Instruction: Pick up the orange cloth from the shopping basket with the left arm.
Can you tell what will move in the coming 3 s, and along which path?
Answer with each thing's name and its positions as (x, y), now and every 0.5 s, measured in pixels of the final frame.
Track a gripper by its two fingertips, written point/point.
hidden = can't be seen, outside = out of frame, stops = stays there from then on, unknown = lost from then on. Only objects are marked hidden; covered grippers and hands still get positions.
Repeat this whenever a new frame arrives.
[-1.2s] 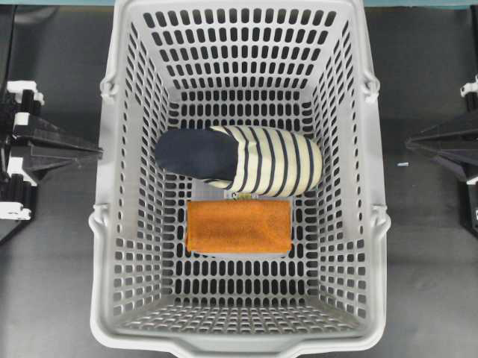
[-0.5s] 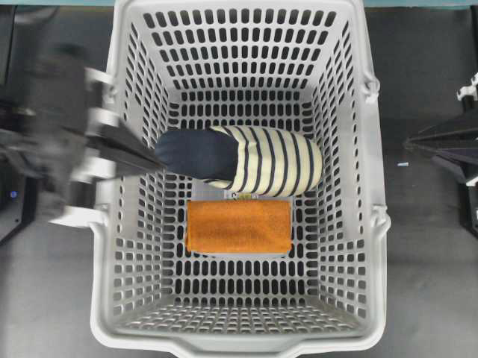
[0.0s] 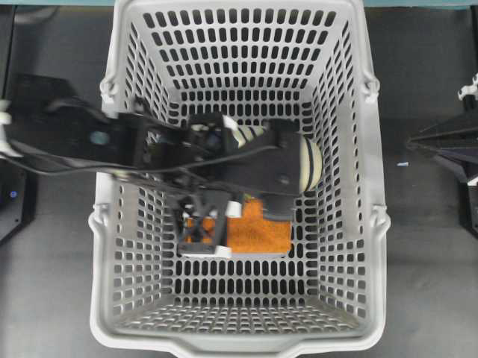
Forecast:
orange cloth: (238, 226) (238, 226) (238, 227) (238, 230) (239, 227) (243, 206) (249, 190)
left gripper: (217, 157)/(211, 226) (225, 173)/(222, 239) (222, 191)/(220, 247) (220, 208)/(218, 242) (219, 214)/(218, 226) (216, 192)/(214, 205) (212, 175)/(211, 189)

